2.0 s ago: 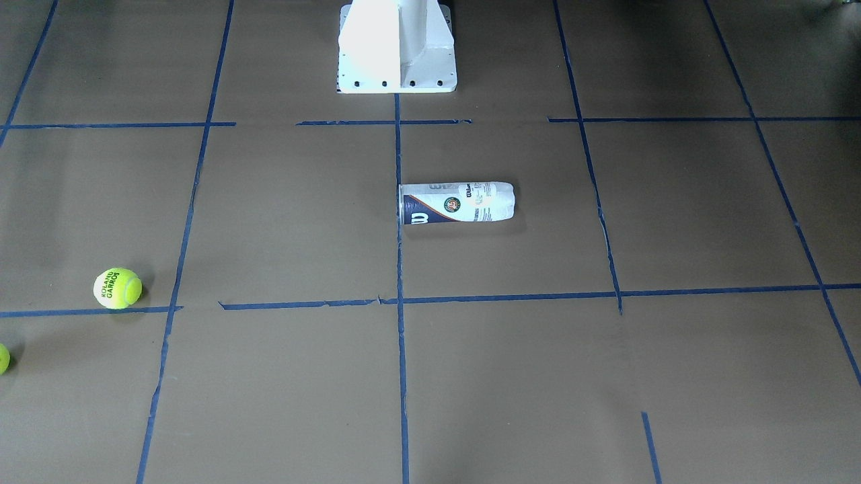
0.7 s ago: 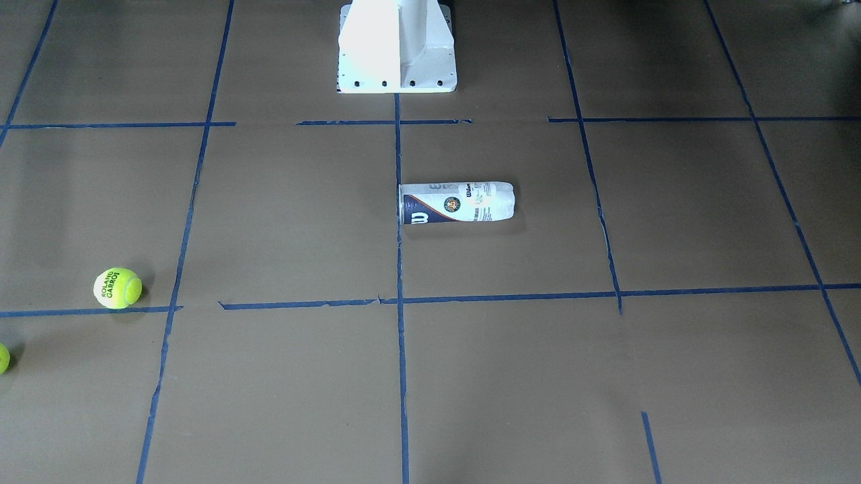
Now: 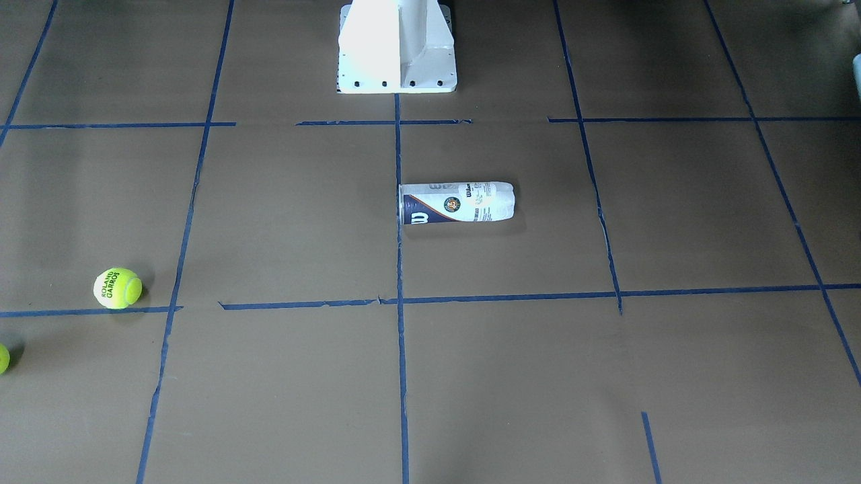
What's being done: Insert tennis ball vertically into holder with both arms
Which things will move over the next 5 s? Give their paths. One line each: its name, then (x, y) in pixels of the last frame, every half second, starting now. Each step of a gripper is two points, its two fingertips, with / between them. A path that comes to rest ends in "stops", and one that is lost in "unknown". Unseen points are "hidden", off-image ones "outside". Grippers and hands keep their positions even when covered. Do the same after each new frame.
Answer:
white tennis ball can: (457, 203) (457, 203) (457, 203) (457, 203) (457, 203) (457, 203) (456, 200) (453, 192) (450, 184) stops
robot's left gripper: outside (790, 296)/(727, 254) (607, 278)/(567, 234) (495, 236)/(471, 195) (432, 203)/(417, 165) (412, 212)/(403, 174) (414, 209)/(407, 171) (415, 210)/(409, 173) (412, 217)/(406, 181) (421, 219)/(414, 183) (423, 217)/(414, 186)

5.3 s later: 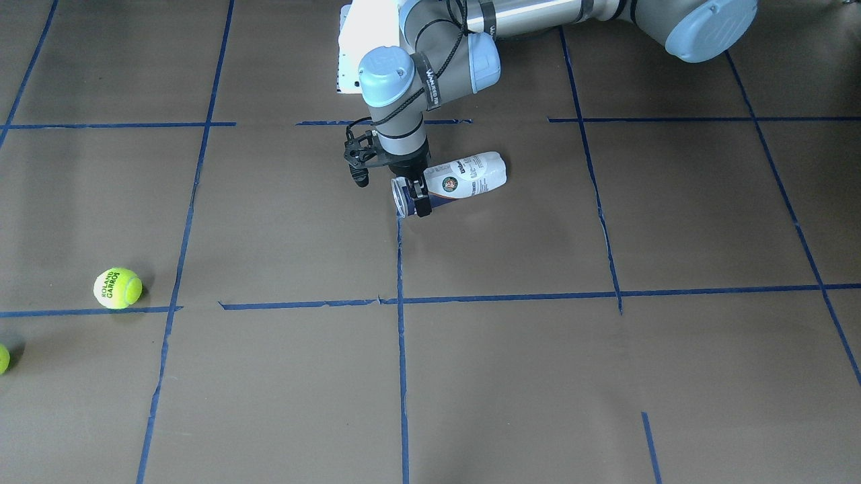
white tennis ball can: (449, 183) (446, 184) (415, 174) (384, 165) (382, 166) (385, 173) (391, 183) (397, 193) stops
robot's left gripper: (419, 216)/(409, 189) (419, 220)/(405, 191) (383, 211)/(363, 175) (365, 184)/(349, 145) (367, 185)/(354, 148) (381, 201)/(367, 167) (390, 209)/(375, 176) (395, 214)/(376, 177) stops
robot's right gripper: outside outside outside outside outside outside outside outside outside (71, 261)/(6, 282) (115, 280)/(56, 300)

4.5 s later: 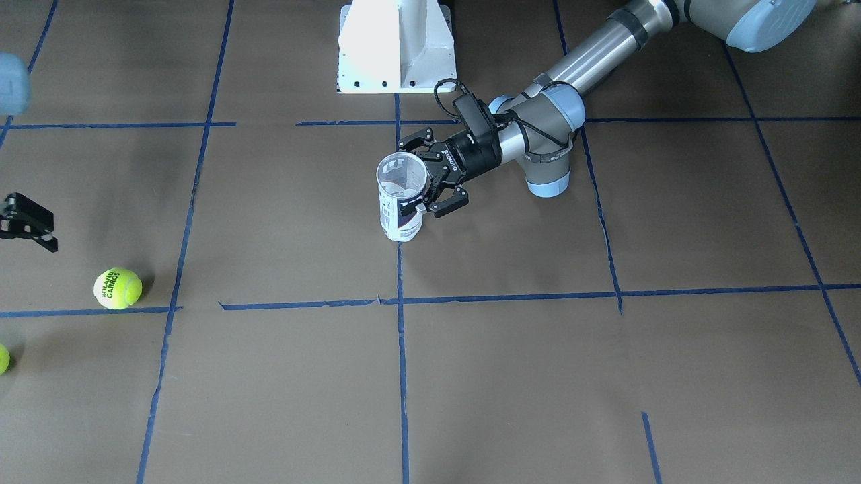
yellow tennis ball: (117, 288) (118, 288) (118, 289) (121, 289) (160, 256) (217, 207) (279, 176) (344, 153) (390, 142) (396, 153) (396, 160)
robot's right gripper: (71, 261)/(6, 282) (115, 280)/(56, 300) (138, 281)/(83, 301) (139, 285)/(98, 300) (159, 282)/(118, 297) (229, 220)/(184, 230) (339, 161)/(294, 165) (400, 143)/(357, 146) (416, 149)/(373, 151) (419, 165)/(376, 166) (424, 162)/(370, 163)

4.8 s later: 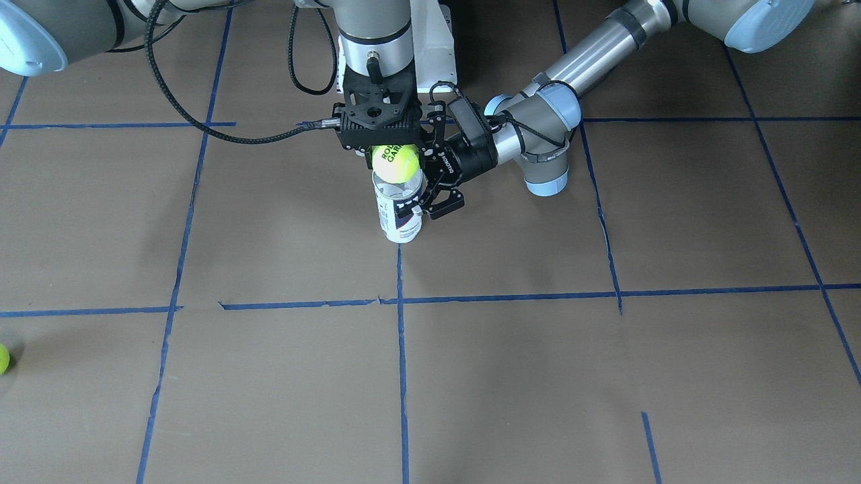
yellow tennis ball: (0, 359) (0, 359) (0, 359) (0, 359) (0, 359) (0, 359) (0, 359) (0, 359) (0, 364) (0, 372) (53, 330)
robot's right gripper: (420, 165)/(374, 166) (428, 159)/(367, 161) (385, 179)/(322, 185) (189, 242)/(114, 261) outside outside outside outside outside outside (27, 345)/outside

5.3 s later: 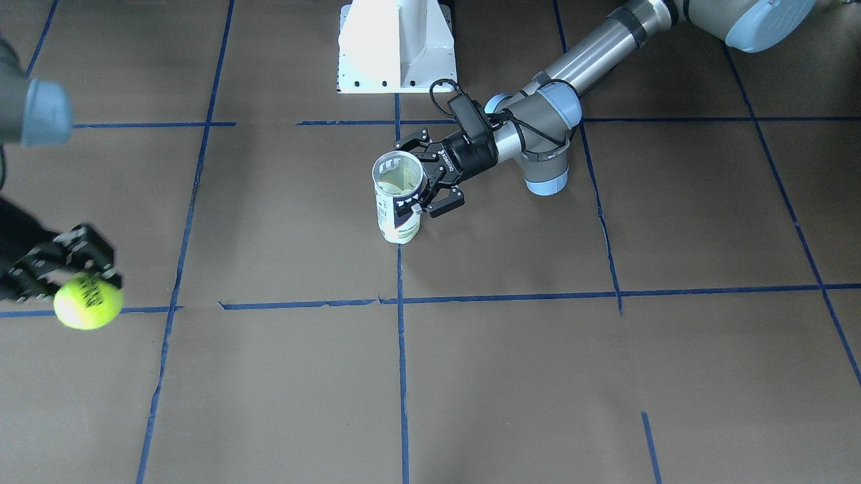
yellow tennis ball: (89, 301) (208, 208) (305, 144) (357, 134) (375, 163) (393, 192) (400, 203) stops
robot's left gripper: (393, 215)/(374, 179) (393, 215)/(375, 179) (394, 216)/(375, 180) (393, 216)/(375, 180) (394, 217)/(375, 181) (394, 217)/(375, 181) (394, 217)/(375, 180) (395, 208)/(373, 166) (398, 188)/(372, 141) (439, 221)/(402, 177) (555, 295)/(507, 255)
robot's right gripper: (111, 288)/(68, 305) (278, 155)/(235, 166) (354, 119)/(312, 128) (399, 136)/(357, 143) (410, 142)/(370, 148) (423, 136)/(363, 145) (419, 137)/(359, 148) (366, 168)/(302, 182) (258, 213)/(186, 233) (99, 255)/(19, 282) outside

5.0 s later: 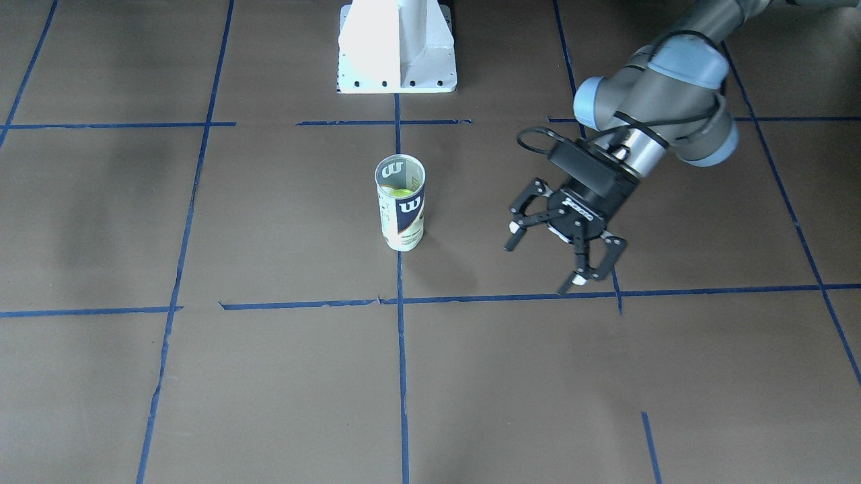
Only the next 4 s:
robot's left gripper: (555, 295)/(507, 255) (688, 337)/(626, 300) (772, 334)/(705, 301) outside/(822, 264) outside outside stops

